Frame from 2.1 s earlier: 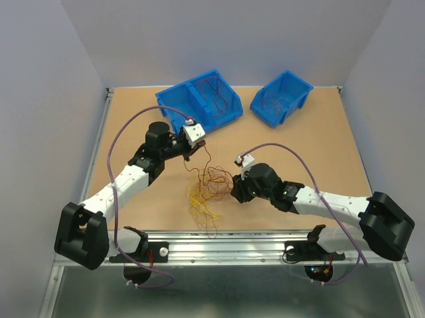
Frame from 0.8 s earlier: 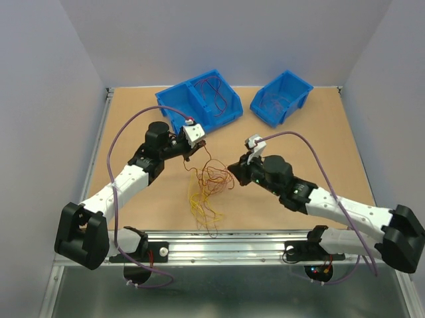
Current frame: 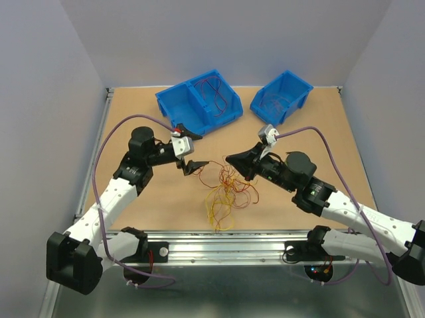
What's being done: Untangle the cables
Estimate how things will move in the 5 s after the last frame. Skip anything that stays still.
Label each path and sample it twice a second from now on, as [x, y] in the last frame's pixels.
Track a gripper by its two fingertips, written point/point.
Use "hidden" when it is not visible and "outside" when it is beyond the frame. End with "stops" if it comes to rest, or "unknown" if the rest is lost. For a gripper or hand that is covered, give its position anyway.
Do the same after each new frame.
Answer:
thin pink cable: [228, 187] [229, 187] [228, 187] [227, 187] [223, 184] [204, 161] [190, 149] [193, 179] [193, 180] [187, 166] [138, 115]
red cables: [228, 187] [230, 187] [229, 187] [228, 187] [222, 184] [201, 166] [187, 166] [187, 191] [187, 191] [182, 179] [169, 148]
yellow cables: [221, 203] [221, 202] [221, 202] [221, 202] [220, 201] [208, 185] [205, 182] [205, 194] [203, 193] [201, 193] [190, 173]
robot's left gripper: [203, 138]/[209, 162] [214, 158]/[214, 179] [219, 169]/[219, 169] [220, 164]/[220, 164] [217, 149]/[217, 149] [207, 104]/[207, 104] [183, 87]/[183, 87] [202, 135]/[202, 135] [205, 141]/[205, 141] [188, 102]/[188, 102] [69, 33]/[69, 33]
robot's right gripper: [225, 158]/[225, 158] [218, 162]/[218, 162] [212, 164]/[212, 164] [218, 166]/[222, 161] [221, 171]/[231, 159] [206, 176]/[213, 167] [202, 177]/[209, 168] [218, 183]/[226, 167] [201, 183]/[205, 174] [190, 182]/[190, 182] [213, 162]/[213, 162]

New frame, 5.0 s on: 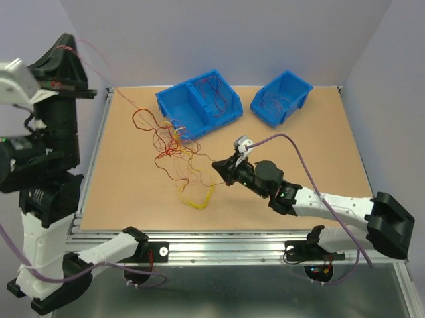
thin pink cable: [138, 115] [125, 142] [189, 161] [202, 170] [203, 166] [201, 154] [200, 151] [203, 153] [204, 153] [211, 147] [214, 132]
red cables: [169, 148] [173, 181] [192, 185] [196, 188] [203, 188] [219, 185] [224, 187] [223, 189] [223, 190] [222, 190] [221, 187]
yellow cables: [190, 173] [178, 196] [182, 202] [182, 204] [184, 204] [191, 202] [195, 201] stops
robot's left gripper: [69, 33]/[69, 33] [83, 65]/[83, 65] [191, 115]/[191, 115] [216, 142]/[216, 142] [208, 135]/[208, 135] [150, 102]/[150, 102] [140, 100]/[140, 100] [169, 106]/[169, 106] [174, 110]/[174, 110] [172, 105]/[172, 105] [200, 118]/[200, 118]
robot's right gripper: [213, 162]/[213, 162] [266, 163]/[266, 163] [239, 174]/[254, 168] [209, 185]/[219, 171] [207, 169]/[207, 169] [248, 159]/[248, 159] [260, 174]/[263, 173] [241, 167]/[253, 162] [215, 177]/[223, 169] [220, 167]/[220, 167] [213, 74]/[213, 74]

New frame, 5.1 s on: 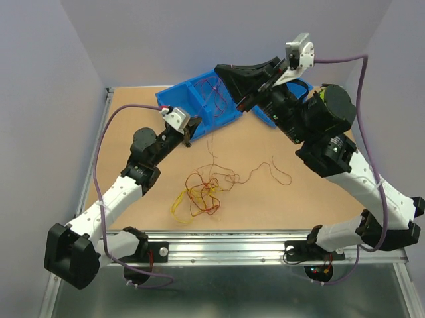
thin pink cable: [214, 129] [216, 142] [222, 141] [222, 142] [220, 140] [221, 137] [222, 134] [220, 153] [208, 149] [200, 144] [201, 143]
robot's left gripper: [200, 117]/[200, 117] [201, 117]/[201, 117] [211, 125]/[221, 141] [215, 121]/[225, 138] [222, 126]/[224, 129] [223, 128]/[223, 128] [217, 127]/[217, 127] [217, 134]/[217, 134] [198, 114]/[198, 114] [188, 106]/[188, 106] [186, 107]/[186, 107]
robot's right gripper: [215, 65]/[215, 65] [201, 75]/[201, 75] [212, 67]/[212, 67] [203, 72]/[203, 72] [203, 75]/[203, 75] [208, 79]/[208, 79] [239, 67]/[239, 67] [223, 99]/[223, 99] [211, 152]/[211, 152] [198, 158]/[198, 158] [194, 148]/[194, 148]

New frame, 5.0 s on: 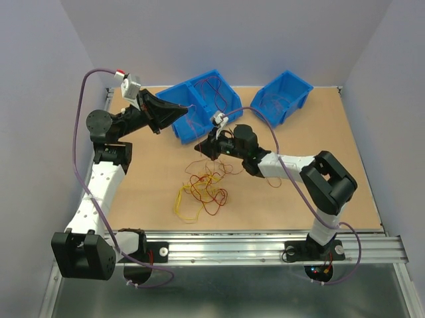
thin pink cable: [201, 143] [207, 140] [201, 141] [205, 141] [204, 141] [206, 137] [206, 136] [209, 127] [209, 120] [208, 113] [211, 109]
red cables: [215, 186] [215, 186] [215, 186] [215, 186] [217, 185] [218, 181] [218, 178] [222, 168] [225, 170] [218, 188] [218, 191]
yellow cables: [196, 196] [196, 196] [196, 196] [196, 196] [197, 195] [199, 192] [199, 190] [206, 180] [213, 173] [212, 178] [212, 180]
robot's right gripper: [194, 147]/[194, 147] [204, 152]/[204, 152] [215, 163]/[222, 158] [214, 168]/[222, 164] [214, 163]/[214, 163] [215, 156]/[215, 156] [214, 151]/[214, 151] [217, 126]/[217, 126] [218, 92]/[218, 92] [209, 123]/[209, 123] [231, 75]/[231, 75]

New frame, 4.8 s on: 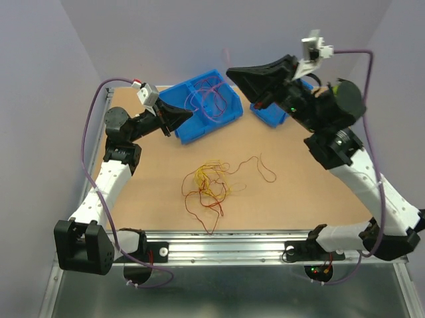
thin pink cable: [209, 97] [215, 129] [214, 136] [214, 136] [216, 135] [218, 135] [213, 139] [210, 144] stops
robot's left gripper: [192, 112]/[192, 112] [192, 112]/[192, 112] [199, 116]/[199, 116] [203, 116]/[203, 116] [209, 119]/[209, 119] [211, 123]/[211, 123] [212, 124]/[212, 124] [211, 123]/[211, 123] [210, 121]/[210, 121] [209, 130]/[209, 130] [205, 131]/[205, 131]
robot's right gripper: [224, 70]/[224, 70] [212, 119]/[212, 119] [209, 122]/[209, 122] [210, 127]/[210, 127] [214, 123]/[214, 123] [215, 121]/[215, 121] [214, 123]/[215, 122] [209, 130]/[222, 120] [211, 139]/[226, 129] [211, 138]/[223, 131] [206, 135]/[217, 130]

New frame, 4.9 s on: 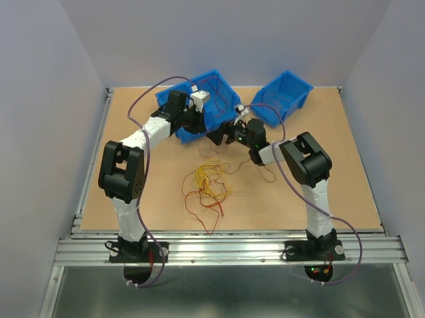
thin pink cable: [212, 146] [212, 147] [211, 148] [225, 122] [249, 79] [269, 62] [281, 85] [278, 95] [276, 101] [274, 104] [274, 106]
robot's left gripper: [206, 130]/[206, 130] [203, 134]/[203, 134] [202, 135]/[202, 135] [189, 123]/[202, 130] [175, 108]/[190, 115] [177, 108]/[191, 115] [177, 108]/[191, 115] [177, 108]/[192, 115] [177, 108]/[191, 115] [178, 108]/[192, 116] [194, 114]/[209, 127]
robot's right gripper: [207, 134]/[218, 129] [206, 138]/[217, 134] [206, 139]/[206, 139] [213, 122]/[213, 122] [248, 83]/[248, 83] [275, 38]/[275, 38] [294, 69]/[294, 69] [293, 89]/[293, 89] [292, 91]/[296, 95] [293, 82]/[303, 89] [261, 116]/[278, 120]

